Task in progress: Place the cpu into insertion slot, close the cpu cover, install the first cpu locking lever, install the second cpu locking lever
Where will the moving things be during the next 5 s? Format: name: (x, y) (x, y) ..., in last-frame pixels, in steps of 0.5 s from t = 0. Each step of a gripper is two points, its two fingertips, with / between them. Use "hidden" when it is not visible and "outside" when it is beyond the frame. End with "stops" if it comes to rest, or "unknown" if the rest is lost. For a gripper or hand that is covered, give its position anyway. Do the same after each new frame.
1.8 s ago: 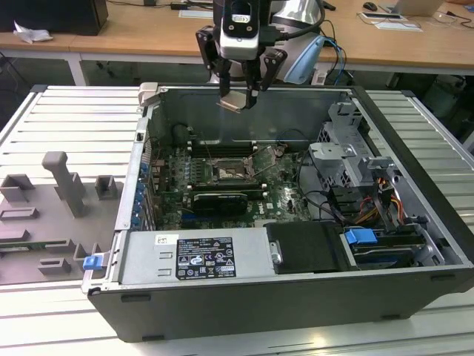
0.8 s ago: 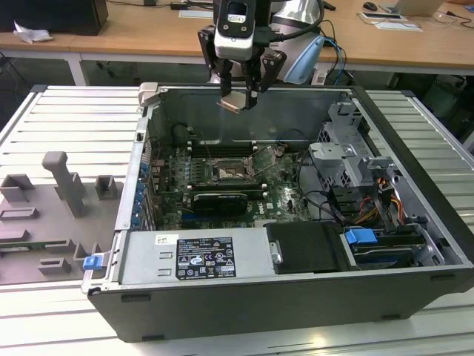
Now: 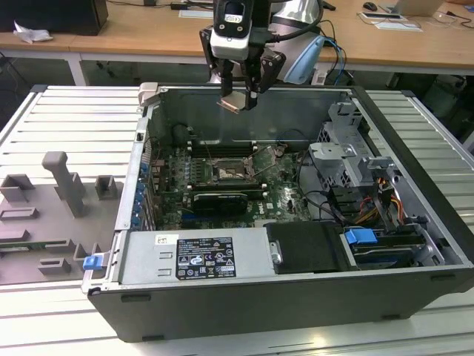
gripper: (248, 111)/(228, 100) (248, 111)/(229, 100) (248, 112)/(229, 100) (248, 112)/(230, 100) (248, 113)/(232, 100) (248, 114)/(233, 100) (248, 114)/(233, 100) (248, 115)/(234, 101) (247, 116)/(235, 101) stops

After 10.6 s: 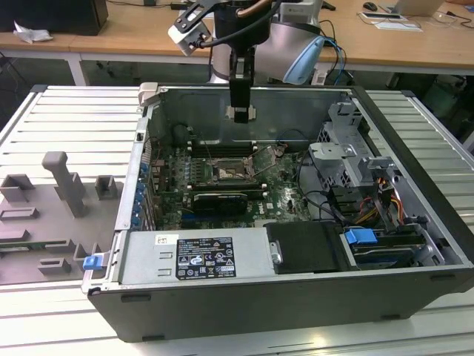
square silver CPU: (241, 113) (241, 114) (240, 116) (240, 117) (240, 119) (240, 120) stops
gripper: (242, 125)/(243, 109) (241, 127)/(243, 111) (242, 129)/(242, 113) (242, 130)/(241, 115) (242, 131)/(241, 115) stops

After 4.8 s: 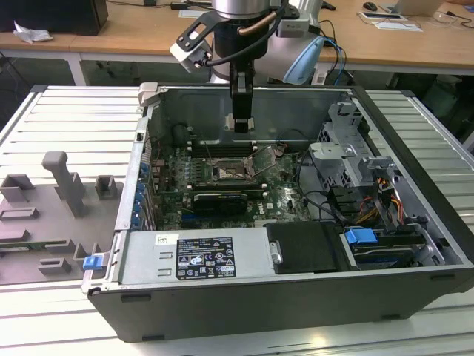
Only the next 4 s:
square silver CPU: (240, 122) (240, 123) (240, 125) (239, 127) (239, 129) (238, 131) stops
gripper: (241, 134)/(241, 119) (241, 135)/(241, 119) (241, 136)/(240, 120) (242, 139)/(239, 123) (242, 141)/(238, 125) (242, 142)/(238, 126) stops

